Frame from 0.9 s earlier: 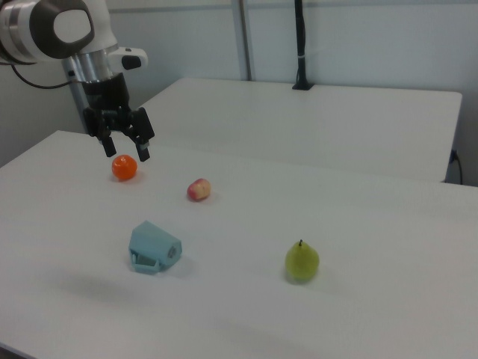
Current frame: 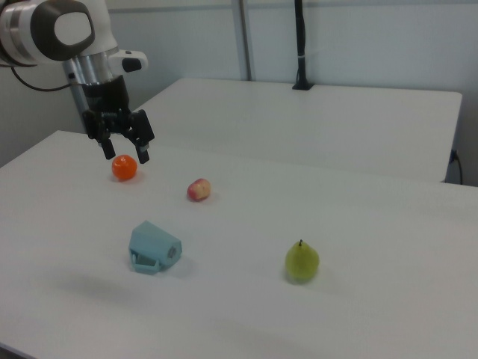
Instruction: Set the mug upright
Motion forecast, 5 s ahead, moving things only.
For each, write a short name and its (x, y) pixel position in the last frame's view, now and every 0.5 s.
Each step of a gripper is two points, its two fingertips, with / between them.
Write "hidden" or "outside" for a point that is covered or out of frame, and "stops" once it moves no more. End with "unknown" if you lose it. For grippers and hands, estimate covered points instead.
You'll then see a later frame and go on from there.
light blue mug: (155, 247) (155, 247) (155, 247) (154, 246) (153, 243) (153, 240) (147, 234) (138, 226) (130, 219) stops
black robot gripper: (111, 158)/(144, 162) (103, 169)/(134, 164) (104, 193)/(130, 182) (115, 216)/(135, 205) (131, 224)/(147, 216) (148, 231)/(159, 228) (149, 228)/(158, 227) (144, 221)/(152, 221) (138, 214)/(147, 214) (129, 197)/(144, 199) (119, 176)/(142, 180)

